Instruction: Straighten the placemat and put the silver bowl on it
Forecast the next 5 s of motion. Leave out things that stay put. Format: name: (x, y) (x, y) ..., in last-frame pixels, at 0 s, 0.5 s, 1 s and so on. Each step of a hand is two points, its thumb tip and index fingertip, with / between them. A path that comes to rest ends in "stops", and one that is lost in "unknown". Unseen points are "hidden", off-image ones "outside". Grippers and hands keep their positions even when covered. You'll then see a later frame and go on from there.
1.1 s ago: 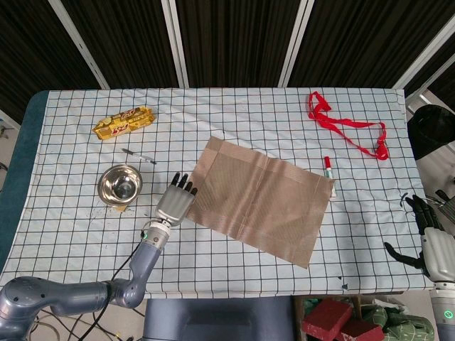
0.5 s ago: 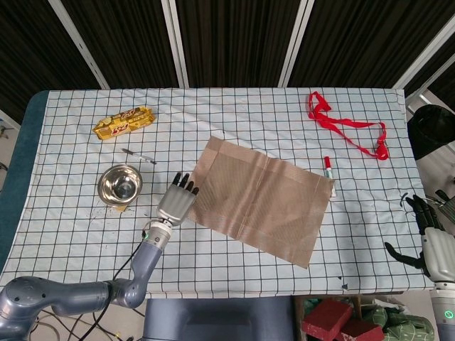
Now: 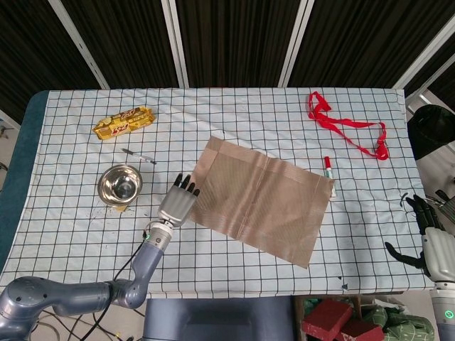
brown placemat: (259, 199) (259, 199) (259, 199) (257, 200) (253, 203) (238, 215) (228, 225) (228, 232) stops
left robot hand: (192, 205)/(198, 190) (192, 206)/(198, 193) (193, 207)/(200, 196) (191, 206)/(196, 198) (190, 217)/(196, 208) (177, 235)/(182, 227) (170, 254)/(175, 247) (174, 271)/(182, 260) (163, 268)/(179, 244) (133, 243)/(148, 208) (116, 215)/(124, 189)

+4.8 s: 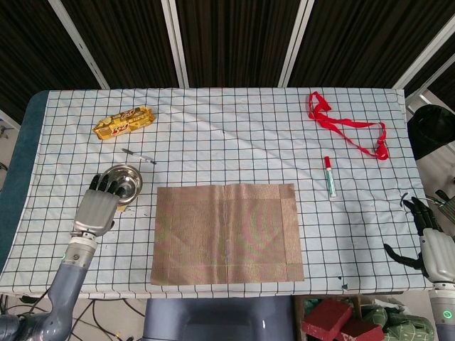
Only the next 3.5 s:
silver bowl: (120, 185) (120, 185) (119, 186) (152, 197) (191, 216) (217, 235) (223, 244) (223, 244)
left robot hand: (114, 222)/(123, 189) (120, 206)/(125, 189) (125, 204)/(130, 187) (141, 206)/(147, 190) (175, 220)/(182, 205) (200, 232)/(211, 214) (182, 231)/(197, 200) (150, 226)/(167, 183)

